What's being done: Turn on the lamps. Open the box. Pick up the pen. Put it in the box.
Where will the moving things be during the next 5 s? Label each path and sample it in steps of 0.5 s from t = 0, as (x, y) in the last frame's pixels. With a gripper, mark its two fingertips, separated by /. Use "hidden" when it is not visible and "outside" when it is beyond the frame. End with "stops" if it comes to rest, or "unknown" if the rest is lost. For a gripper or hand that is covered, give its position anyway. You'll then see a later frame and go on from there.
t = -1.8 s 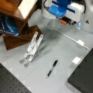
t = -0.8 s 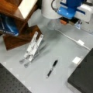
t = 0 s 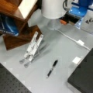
gripper: (77, 16)/(90, 21) (78, 16)/(91, 20) (78, 17)/(90, 21) (78, 19)/(90, 23) (78, 21)/(89, 24) (82, 22)/(85, 23) (83, 24)/(83, 24) (82, 29)/(82, 29) (81, 36)/(81, 36) (80, 38)/(80, 38) (80, 39)/(80, 39)

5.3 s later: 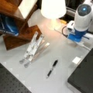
gripper: (79, 40)/(79, 40) (78, 40)/(78, 40) (79, 36)/(79, 36) (79, 32)/(79, 32) (77, 31)/(82, 34) (73, 29)/(85, 35) (70, 32)/(82, 38) (68, 37)/(79, 42) (70, 44)/(80, 48) (69, 52)/(79, 54) (69, 57)/(79, 58)

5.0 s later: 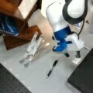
black box lid: (86, 74) (86, 74) (86, 74) (86, 74) (86, 74) (86, 74) (86, 74) (86, 74) (86, 74) (87, 73) (88, 72)
gripper: (69, 57)/(79, 58) (70, 60)/(79, 60) (73, 60)/(81, 59) (74, 61)/(82, 60) (76, 63)/(84, 62) (77, 64)/(85, 63) (76, 64)/(85, 63) (78, 63)/(82, 63) (79, 63)/(80, 63) (79, 61)/(80, 61) (82, 59)/(83, 59)

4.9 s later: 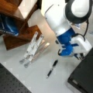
black box lid: (87, 72) (88, 72) (90, 73) (91, 74) hidden hidden hidden hidden hidden hidden hidden
gripper: (81, 59)/(83, 59) (84, 58)/(86, 58) (90, 56)/(91, 56) outside outside outside outside outside outside outside outside

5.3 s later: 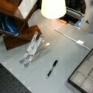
gripper: outside outside outside outside (87, 48)/outside (69, 43)/(87, 45) (56, 41)/(72, 43) (51, 45)/(68, 45) (49, 48)/(64, 46) (49, 51)/(63, 49) (49, 55)/(63, 53)

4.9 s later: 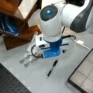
black pen: (52, 69) (52, 69) (52, 69) (52, 69) (52, 69) (52, 69) (52, 69) (52, 69) (52, 69) (53, 68) (53, 67)
gripper: (49, 55)/(63, 52) (49, 58)/(62, 56) (48, 62)/(61, 60) (47, 64)/(59, 62) (47, 64)/(60, 62) (48, 65)/(60, 63) (47, 66)/(60, 65) (47, 67)/(59, 66) (50, 67)/(55, 67) (52, 67)/(54, 67) (53, 63)/(55, 63)

